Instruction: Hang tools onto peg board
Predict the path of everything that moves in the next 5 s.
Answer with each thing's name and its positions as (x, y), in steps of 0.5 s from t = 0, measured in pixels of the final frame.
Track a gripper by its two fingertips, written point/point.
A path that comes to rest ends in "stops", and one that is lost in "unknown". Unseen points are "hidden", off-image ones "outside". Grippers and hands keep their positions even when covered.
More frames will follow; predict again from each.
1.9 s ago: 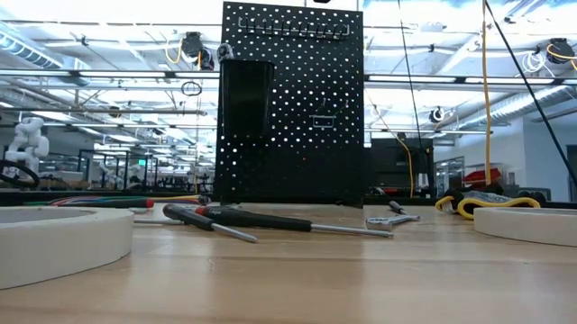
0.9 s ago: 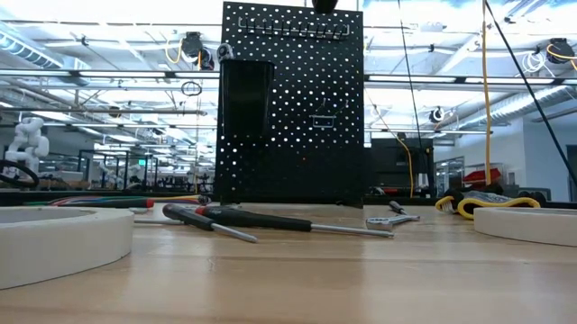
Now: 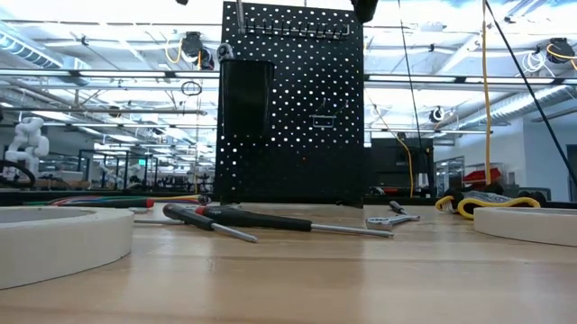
small silver wrench: (240, 5) (243, 30) hidden hidden hidden hidden hidden hidden hidden hidden hidden
medium silver wrench: (392, 221) (392, 221) (392, 221) (392, 221) (392, 221) (392, 221) (392, 221) (392, 221) (382, 220) (360, 219) (344, 219)
robot's left gripper: outside (247, 15)/(248, 14) (251, 27)/(255, 23) outside (194, 25)/(192, 13) (172, 85)/(170, 74) (200, 92)/(198, 81) (206, 98)/(204, 86) (210, 86)/(209, 73) stops
robot's right gripper: outside outside outside/(307, 4) outside/(309, 10) outside (272, 33)/(276, 58) (383, 152)/(369, 154) (407, 178)/(388, 174) (407, 223)/(385, 216) (402, 220)/(399, 219) (358, 175)/(357, 175)

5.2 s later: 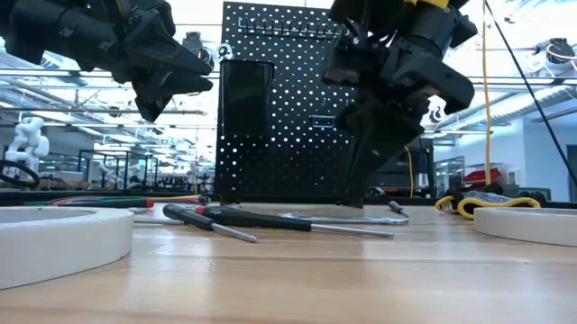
medium silver wrench: (344, 219) (344, 219) (344, 217) (343, 215) (343, 214) (346, 210) (350, 163) (341, 52) (332, 16) (325, 2) (323, 1)
robot's left gripper: (211, 85)/(210, 71) (254, 126)/(254, 118) (295, 193)/(295, 193) (280, 212)/(280, 212) (277, 216)/(277, 216) (284, 195)/(284, 194) (286, 63)/(287, 46) (285, 48)/(289, 21) (285, 22)/outside outside outside
robot's right gripper: (353, 179)/(351, 179) (366, 184)/(365, 185) (360, 189)/(360, 189) (339, 174)/(338, 177) (364, 231)/(359, 227) (376, 231)/(375, 230) (364, 167)/(364, 168) (355, 63)/(355, 64) (334, 23)/(336, 25) outside (307, 0)/(309, 3)

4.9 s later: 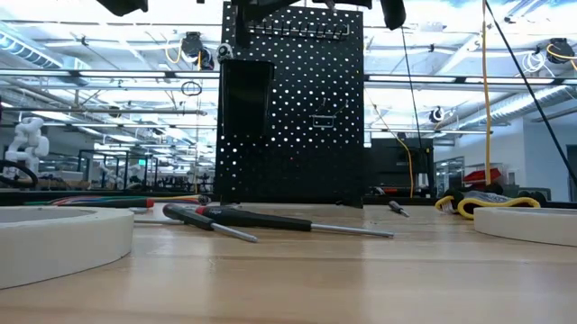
medium silver wrench: (326, 1) (311, 2) (305, 2) (302, 3) (297, 3) (280, 6) (251, 13) (229, 19) (236, 25) (243, 31) hidden
robot's left gripper: outside outside outside outside outside outside outside (235, 10)/(235, 9) (245, 18)/(246, 18) (246, 30)/(249, 29) (239, 21)/(247, 16)
robot's right gripper: outside (303, 1)/(306, 4) outside/(307, 6) outside outside/(398, 16) outside outside outside outside/(369, 10) outside/(364, 24) outside/(356, 24)

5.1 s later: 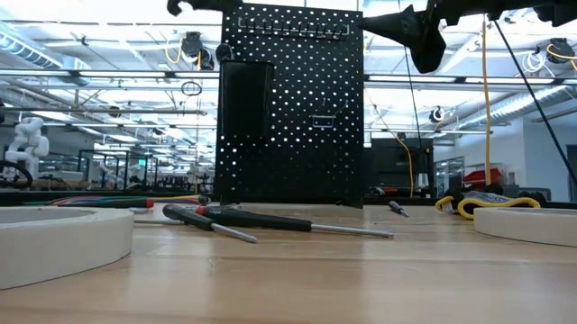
large silver wrench: (219, 209) (219, 209) (219, 209) (219, 209) (221, 210) (231, 213) (232, 213) (231, 213) (231, 213) (231, 213) (241, 214)
small black and red screwdriver: (207, 223) (207, 223) (207, 223) (207, 223) (207, 223) (196, 225) stops
robot's left gripper: (233, 7)/(241, 1) (206, 25)/(204, 11) (186, 137)/(187, 131) (199, 189)/(208, 183) (213, 217)/(222, 217) (231, 230)/(230, 230) (237, 201)/(237, 201) (227, 180)/(225, 176) (207, 191)/(207, 190) (181, 194)/(181, 194) (172, 161)/(172, 161)
robot's right gripper: outside/(356, 24) (347, 13)/(346, 51) (282, 56)/(293, 86) (265, 64)/(280, 92) (267, 70)/(282, 98) (278, 100)/(291, 120) (305, 153)/(303, 157) (272, 151)/(271, 152) (238, 188)/(230, 181) (253, 204)/(237, 195) (256, 231)/(247, 227)

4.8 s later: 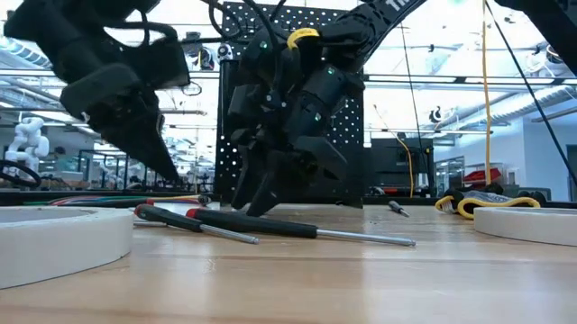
large silver wrench: (231, 213) (255, 216) (256, 217) (256, 217) (256, 217) (257, 217) (259, 217) (260, 217) (260, 217) (256, 216) (249, 213)
robot's left gripper: (176, 176)/(176, 176) (171, 155)/(171, 155) (195, 183)/(195, 183) (194, 206)/(194, 206) (196, 207)/(196, 207) (189, 213)/(189, 213) (186, 227)/(186, 227) (182, 224)/(182, 224) (201, 189)/(199, 185) (201, 203)/(198, 194) (195, 208)/(190, 195)
robot's right gripper: (253, 216)/(240, 209) (284, 239)/(284, 239) (280, 242)/(281, 242) (275, 241)/(276, 241) (275, 241)/(276, 241) (260, 237)/(264, 237) (267, 242)/(271, 239) (276, 251)/(277, 250) (272, 249)/(273, 248) (267, 243)/(268, 241) (259, 233)/(260, 232)

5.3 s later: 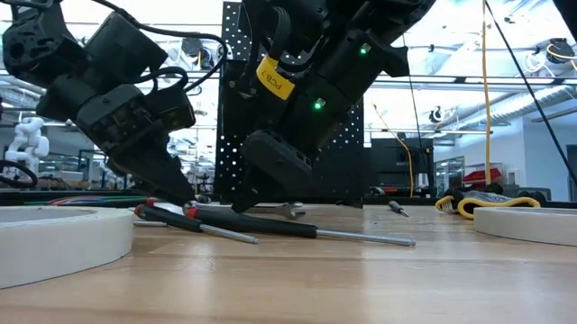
large silver wrench: (244, 210) (243, 209) (243, 205) (244, 201) (245, 196) (259, 130) (266, 22) (276, 7) (282, 19) (288, 32) (292, 41)
robot's left gripper: (196, 207)/(190, 195) (200, 204)/(189, 198) (195, 216)/(185, 217) (193, 216)/(191, 216) (198, 208)/(197, 209) (221, 160)/(221, 159) (243, 23)/(242, 21) (265, 15)/(265, 13) (268, 28)/(268, 25) (265, 58)/(263, 35) (283, 56)/(282, 35)
robot's right gripper: (252, 223)/(253, 222) (250, 221)/(250, 220) (247, 222)/(248, 222) (242, 218)/(242, 218) (264, 203)/(267, 201) (354, 149)/(356, 149) (326, 31)/(326, 53) outside outside (287, 19)/(287, 20) (286, 22)/(286, 22)

